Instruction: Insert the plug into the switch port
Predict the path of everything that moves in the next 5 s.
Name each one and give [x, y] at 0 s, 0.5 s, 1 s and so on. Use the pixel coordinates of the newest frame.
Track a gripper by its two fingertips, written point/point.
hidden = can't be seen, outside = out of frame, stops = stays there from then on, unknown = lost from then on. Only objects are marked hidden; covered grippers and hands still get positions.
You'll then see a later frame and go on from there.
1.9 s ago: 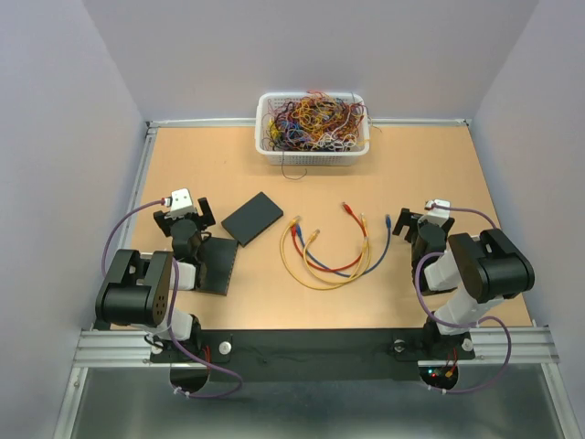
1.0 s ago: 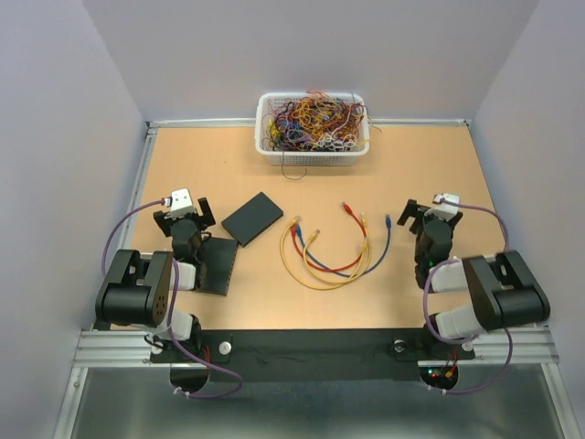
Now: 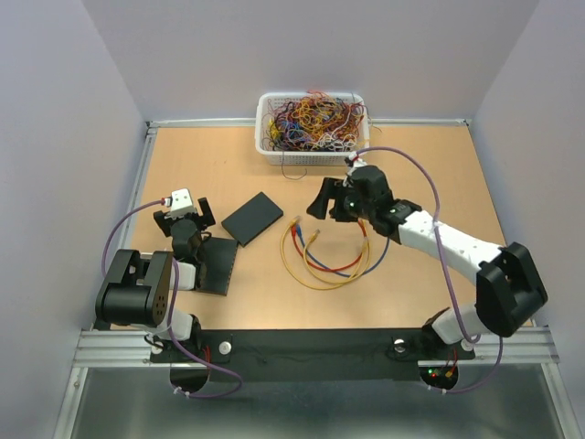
long yellow ethernet cable: [324, 259] [324, 259] [324, 259] [324, 259] [324, 259] [324, 259] [326, 259] [334, 256] [335, 246] [329, 243] [324, 240]
yellow ethernet cable: [336, 255] [336, 255] [336, 255] [336, 255] [336, 255] [336, 255] [337, 255] [343, 254] [349, 251] stops
red ethernet cable: [332, 243] [332, 243] [332, 243] [332, 243] [332, 243] [332, 243] [332, 243] [334, 244] [336, 244] [327, 243] [319, 241]
robot's left gripper: [170, 210]/[198, 202] [170, 210]/[198, 202] [168, 208]/[196, 199] [145, 171]/[168, 151] [143, 149]/[178, 136] [155, 187]/[187, 177] [155, 187]/[187, 176] [155, 186]/[187, 175] [180, 179]/[211, 175] [255, 201]/[271, 209] [281, 228]/[298, 232]
robot's right gripper: [310, 209]/[330, 211] [319, 229]/[336, 232] [337, 198]/[356, 200] [326, 209]/[344, 209] [296, 209]/[311, 209] [289, 216]/[304, 216] [287, 218]/[301, 218] [294, 218]/[298, 218] [288, 201]/[291, 201] [280, 208]/[282, 207] [272, 186]/[274, 185]

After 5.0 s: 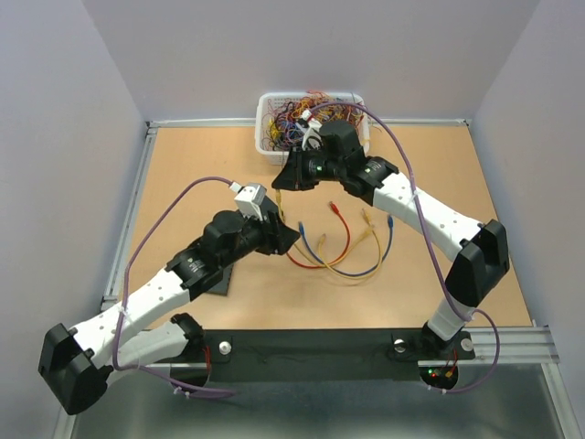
long yellow ethernet cable: [324, 240] [313, 234] [306, 230] [305, 229] [303, 226] [303, 226] [305, 227] [306, 228] [307, 229] [309, 232] [320, 233]
robot's left gripper: [281, 228]/[298, 232] [283, 224]/[283, 224] [275, 224]/[275, 224] [276, 222]/[276, 222] [275, 217]/[275, 217] [277, 216]/[277, 216] [280, 219]/[280, 219] [282, 220]/[282, 220] [283, 221]/[283, 221] [283, 223]/[284, 223] [273, 227]/[290, 225]
robot's right gripper: [272, 186]/[274, 185] [273, 181]/[275, 181] [273, 175]/[294, 174] [265, 181]/[282, 179] [269, 187]/[285, 185] [269, 179]/[285, 178] [264, 185]/[278, 183] [266, 191]/[277, 189] [267, 189]/[273, 189] [267, 191]/[271, 191] [297, 197]/[301, 197]

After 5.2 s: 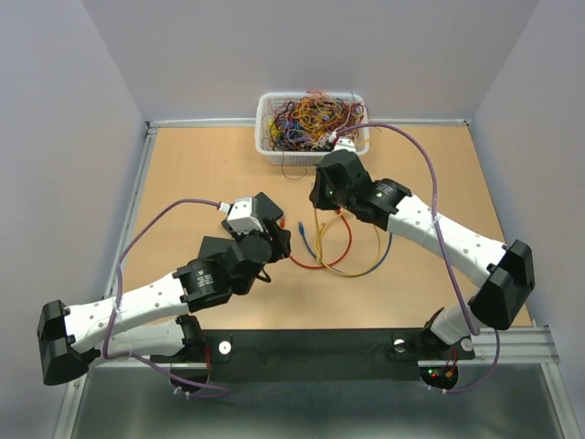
long yellow ethernet cable: [326, 233] [317, 244] [314, 250] [313, 250] [312, 248] [312, 247] stops
robot's left gripper: [269, 233]/[288, 231] [229, 219]/[247, 210] [230, 207]/[247, 200] [226, 194]/[242, 186] [234, 208]/[248, 200] [231, 204]/[246, 196] [227, 210]/[241, 202] stops
robot's right gripper: [312, 196]/[316, 196] [289, 222]/[292, 221] [272, 249]/[275, 248] [273, 256]/[275, 255] [266, 256]/[269, 254] [262, 251]/[265, 250] [262, 251]/[265, 249] [260, 250]/[263, 248] [258, 249]/[261, 247] stops

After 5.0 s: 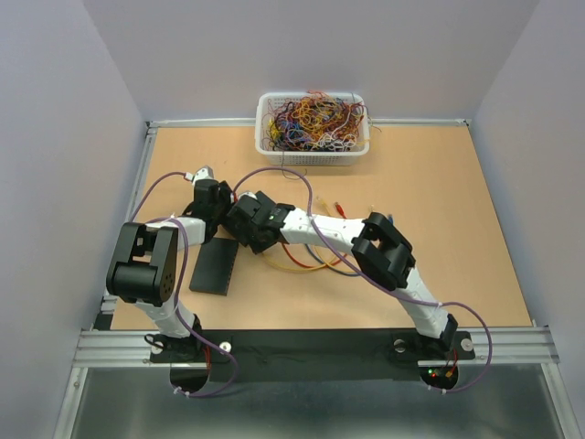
black network switch: [252, 219] [252, 218] [252, 218] [253, 218] [254, 218] [256, 217] [257, 216] [258, 214] [258, 210] [260, 210] [265, 213]
long yellow ethernet cable: [308, 244] [308, 243] [308, 242] [310, 241] [309, 240] [308, 238] [307, 237] [309, 235] [311, 232] [315, 229] [320, 228]
robot's left gripper: [229, 211]/[242, 204] [230, 210]/[243, 204] [231, 209]/[243, 204] [232, 209]/[244, 204] [232, 209]/[244, 204] [233, 209]/[245, 204] [235, 209]/[246, 204] [236, 207]/[247, 203] [235, 203]/[245, 199] [237, 207]/[248, 203] [244, 210]/[256, 206]
robot's right gripper: [258, 245]/[260, 244] [258, 245]/[260, 243] [259, 244]/[261, 243] [259, 243]/[262, 241] [256, 245]/[259, 243] [256, 240]/[259, 238] [259, 240]/[262, 239] [261, 238]/[264, 236] [262, 231]/[264, 229] [267, 233]/[269, 231] [265, 224]/[281, 216]

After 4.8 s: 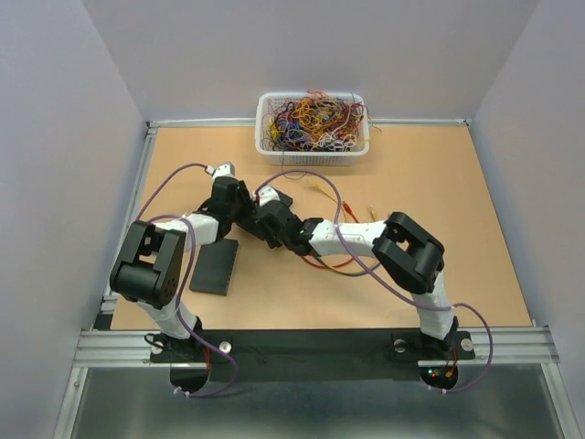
yellow ethernet cable: [351, 249] [351, 249] [351, 249] [351, 249] [351, 249] [351, 249] [356, 242] stops
red ethernet cable: [326, 241] [326, 241] [327, 241] [327, 241] [327, 241] [331, 238] [333, 231] [333, 225] [330, 228] stops
robot's left gripper: [243, 209]/[254, 206] [241, 213]/[254, 209] [232, 215]/[245, 211] [228, 219]/[240, 214] [228, 223]/[240, 217] [228, 223]/[240, 218] [230, 219]/[242, 214] [263, 201]/[274, 201] [268, 201]/[278, 202] [251, 202]/[264, 200] [238, 191]/[259, 190]
robot's right gripper: [269, 232]/[277, 227] [274, 223]/[292, 214] [283, 222]/[297, 216] [281, 228]/[291, 224] [288, 231]/[296, 228] [293, 231]/[294, 231] [319, 191]/[319, 191] [307, 220]/[307, 219] [303, 225]/[303, 225] [297, 229]/[297, 229] [298, 231]/[298, 231]

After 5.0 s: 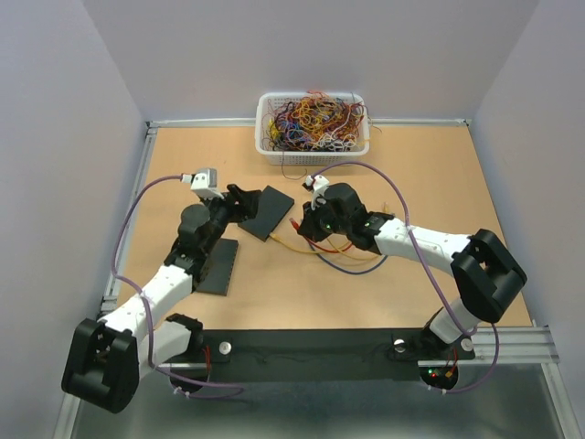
red ethernet cable: [329, 230] [330, 226] [331, 232] [330, 223] [337, 209] [338, 206] [336, 203] [335, 203] [337, 207] [344, 211] [339, 217]
robot's left gripper: [237, 191]/[259, 190] [230, 180]/[255, 176] [234, 187]/[258, 183] [240, 190]/[263, 186] [248, 181]/[270, 177] [256, 182]/[276, 178] [257, 183]/[277, 179] [260, 186]/[279, 184] [255, 203]/[274, 199] [250, 211]/[269, 207] [247, 214]/[268, 209]
robot's right gripper: [298, 231]/[298, 231] [300, 225]/[300, 224] [303, 236]/[303, 236] [296, 229]/[296, 229] [305, 210]/[305, 210] [306, 205]/[306, 205] [303, 202]/[304, 202] [297, 204]/[298, 204] [297, 216]/[298, 216] [314, 214]/[315, 214] [298, 222]/[298, 222]

